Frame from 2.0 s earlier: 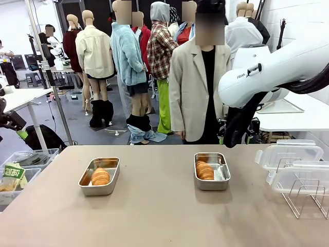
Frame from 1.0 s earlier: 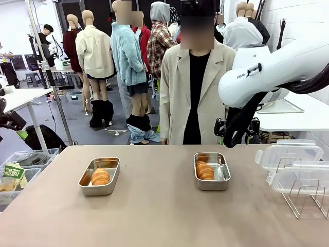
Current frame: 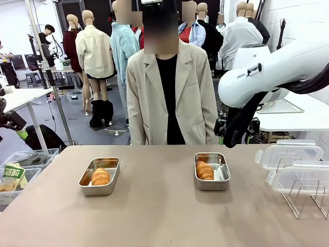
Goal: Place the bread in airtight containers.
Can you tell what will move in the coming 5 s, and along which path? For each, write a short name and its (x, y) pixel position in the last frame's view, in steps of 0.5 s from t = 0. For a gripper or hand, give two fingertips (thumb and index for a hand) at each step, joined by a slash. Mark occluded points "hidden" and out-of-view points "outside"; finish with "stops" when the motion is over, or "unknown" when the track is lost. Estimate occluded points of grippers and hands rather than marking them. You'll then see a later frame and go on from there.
robot's right gripper: (245, 144)/(221, 144) (245, 144)/(221, 144) (264, 139)/(241, 145) (265, 139)/(242, 145) (266, 138)/(245, 146) (267, 140)/(247, 149) (278, 141)/(269, 152) (298, 154)/(292, 167) (297, 157)/(297, 173) (295, 165)/(302, 180) (297, 171)/(301, 178)

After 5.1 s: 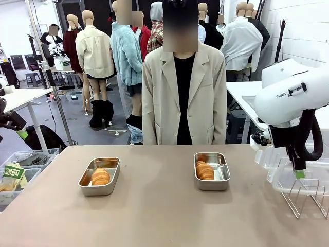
clear plastic container lid: (305, 178) (304, 175) (303, 173) (288, 150) (254, 118) (226, 103) (225, 103) (222, 109) (209, 109) (195, 108) (193, 110)
hand on the right: outside outside outside outside (211, 132)/(214, 135) (221, 113)/(226, 115) (228, 106)/(234, 109) (224, 111)/(229, 116) (213, 111)/(215, 115) (202, 109)/(203, 114) (199, 110)/(200, 115)
robot's right gripper: (298, 172)/(300, 178) (297, 172)/(298, 173) (297, 172)/(297, 173) (289, 148)/(289, 150) (246, 112)/(247, 113) (217, 99)/(217, 100) (220, 97)/(221, 98) (224, 92)/(226, 100) (254, 95)/(265, 107) (279, 110)/(291, 120) (278, 116)/(289, 125)

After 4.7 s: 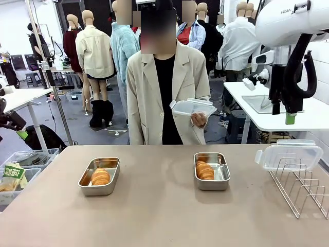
clear plastic container lid: (193, 108) (192, 112) (187, 118) (196, 120) (207, 149) (211, 165) stops
hand on the left: outside (148, 146)/(143, 150) (173, 121)/(177, 121) (184, 118)/(189, 121) (191, 145)/(186, 150) (195, 160)/(185, 165) (196, 163)/(189, 168) (197, 164)/(190, 169) (197, 165)/(189, 169) (197, 165)/(189, 169) (202, 167)/(199, 174)
hand on the right: (200, 109)/(201, 114) (198, 111)/(200, 116) (195, 109)/(193, 116) (210, 121)/(206, 130) (222, 147)/(225, 153) (227, 160)/(233, 165) (226, 163)/(233, 168) (225, 165)/(233, 170) (226, 164)/(235, 170) (225, 165)/(235, 170) (223, 163)/(234, 169)

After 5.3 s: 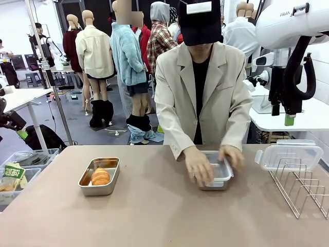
hand on the left: (209, 169)/(212, 181) (204, 167)/(202, 181) (200, 166)/(193, 180) (187, 154)/(180, 166) (170, 141)/(165, 147) outside outside outside outside outside outside
hand on the right: (220, 159)/(234, 167) (219, 159)/(234, 169) (217, 159)/(233, 171) (215, 150)/(227, 160) (211, 138)/(219, 145) outside outside outside outside outside outside
robot's right gripper: (276, 116)/(288, 125) (276, 116)/(288, 125) (276, 116)/(288, 125) (276, 116)/(288, 125) (276, 116)/(288, 125) (276, 116)/(288, 125) (276, 116)/(288, 125) (277, 117)/(289, 126) (285, 125)/(297, 135) (280, 132)/(289, 144) (278, 141)/(285, 153)

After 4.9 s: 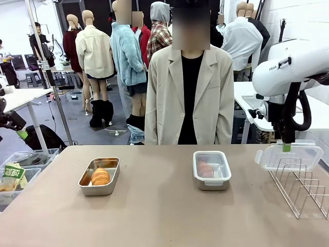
clear plastic container lid: (290, 156) (290, 156) (290, 156) (289, 154) (288, 145) (271, 116) (240, 96) (226, 97) (220, 97) (227, 105) (211, 113)
hand on the right: outside outside outside outside outside (217, 111)/(225, 118) (215, 110)/(226, 116) (216, 104)/(221, 107) (216, 101)/(218, 103) (221, 107)/(224, 111) (209, 114)/(211, 118)
robot's right gripper: (279, 140)/(286, 151) (278, 146)/(284, 157) (278, 149)/(281, 156) (279, 151)/(279, 152) (279, 144)/(280, 145) (268, 104)/(269, 106) (235, 94)/(235, 95) (217, 94)/(218, 95) (214, 95)/(214, 96) (229, 94)/(231, 99) (285, 101)/(296, 107)

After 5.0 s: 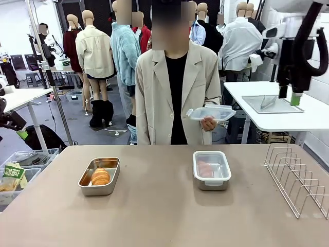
clear plastic container lid: (211, 113) (203, 112) (194, 111) (187, 113) (180, 119) (168, 128) (134, 148) (100, 167) (99, 171) stops
hand on the left: outside outside outside outside outside (167, 117)/(165, 121) (128, 138)/(122, 141) (89, 158)/(79, 161) (89, 164)/(80, 166) (87, 166)/(79, 176) (94, 181)/(93, 193)
hand on the right: (209, 114)/(211, 118) (203, 113)/(202, 117) (196, 112)/(193, 116) (190, 111)/(186, 116) (185, 110)/(182, 119) (175, 113)/(173, 124) (146, 136)/(149, 144) (118, 158)/(124, 164) (116, 163)/(124, 168) (99, 165)/(99, 174) (97, 169)/(94, 180)
robot's right gripper: (285, 101)/(296, 107) (286, 110)/(299, 116) stops

